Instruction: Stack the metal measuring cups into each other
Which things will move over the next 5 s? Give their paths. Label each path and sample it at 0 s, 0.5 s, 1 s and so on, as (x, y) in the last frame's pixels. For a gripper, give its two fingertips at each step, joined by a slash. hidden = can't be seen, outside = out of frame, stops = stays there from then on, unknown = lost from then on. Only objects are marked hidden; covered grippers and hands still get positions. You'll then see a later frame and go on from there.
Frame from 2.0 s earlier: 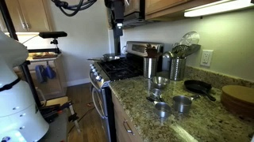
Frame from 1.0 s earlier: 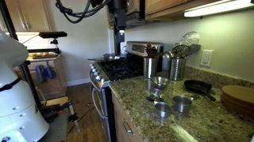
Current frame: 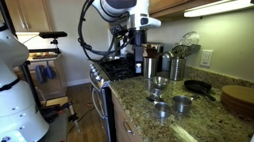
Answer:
gripper: (139, 72)/(138, 69) (143, 81)/(143, 76) (143, 82)/(143, 77) (149, 91)/(149, 85) (156, 101)/(156, 93) (160, 107)/(160, 99) (162, 109)/(162, 101) (163, 111)/(163, 103) (164, 114)/(165, 105) (165, 115)/(165, 106) (165, 115)/(166, 107)

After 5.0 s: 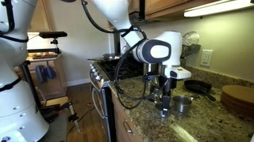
medium metal measuring cup: (162, 108) (166, 107) (175, 103) (180, 99) (186, 95) (186, 96) (185, 99) (185, 101) stops
gripper: (165, 115)/(166, 107) (171, 114)/(171, 106) (180, 109)/(180, 101) (190, 101)/(188, 94) (195, 99)/(193, 92) (194, 103)/(191, 95) (192, 103)/(189, 95) (190, 103)/(186, 95) (186, 104)/(182, 95) (180, 100)/(177, 92) (172, 96)/(169, 89)

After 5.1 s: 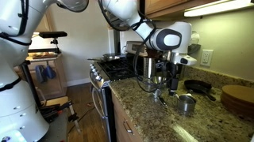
medium metal measuring cup: (185, 101) (185, 101) (185, 101) (185, 101) (185, 101) (185, 101) (185, 101) (185, 101) (188, 103) (191, 104) (192, 104)
large metal measuring cup: (186, 104) (186, 104) (186, 104) (186, 104) (186, 104) (186, 104) (186, 104) (186, 104) (189, 105) (192, 106) (192, 106)
small metal measuring cup: (158, 95) (158, 95) (158, 95) (158, 95) (158, 96) (158, 96) (160, 97) (162, 98) (164, 101) (167, 102) (172, 98)
gripper: (171, 96)/(168, 89) (165, 97)/(162, 90) (161, 97)/(161, 90) (157, 96)/(160, 90) (153, 98)/(159, 93) (152, 100)/(158, 95) (153, 99)/(157, 96) (155, 100)/(159, 97) (158, 105)/(164, 102) (159, 108)/(167, 105) (163, 100)/(172, 97)

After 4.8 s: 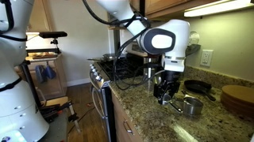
medium metal measuring cup: (192, 104) (192, 104) (192, 104) (192, 104) (192, 104) (192, 104) (191, 104) (191, 104) (191, 104) (183, 102) (172, 101)
large metal measuring cup: (192, 106) (192, 106) (192, 106) (192, 106) (192, 106) (192, 106) (192, 106) (192, 105) (191, 105) (183, 103) (173, 102)
small metal measuring cup: (169, 101) (177, 94) (184, 87) (191, 85) (196, 91) (199, 95) (198, 97) (197, 98) (195, 99) (187, 98) (177, 97)
gripper: (161, 105)/(169, 102) (168, 94)/(176, 90) (175, 91)/(183, 87) (184, 90)/(190, 86) (188, 97)/(193, 92) (193, 101)/(197, 96) (196, 105)/(199, 100) (197, 106)/(201, 101) (192, 105)/(194, 100) (185, 104)/(186, 99) (173, 100)/(174, 96)

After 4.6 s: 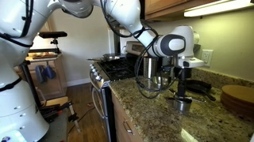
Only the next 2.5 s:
medium metal measuring cup: (181, 102) (170, 100) (158, 99) (149, 99) (147, 100) (147, 100)
large metal measuring cup: (182, 103) (170, 101) (159, 100) (150, 100) (149, 101) (148, 101)
small metal measuring cup: (186, 98) (174, 97) (163, 96) (154, 95) (151, 96) (150, 96)
gripper: (183, 103)/(184, 98) (170, 99)/(172, 95) (159, 98)/(160, 94) (148, 101)/(151, 96) (146, 103)/(149, 97) (149, 99)/(152, 94)

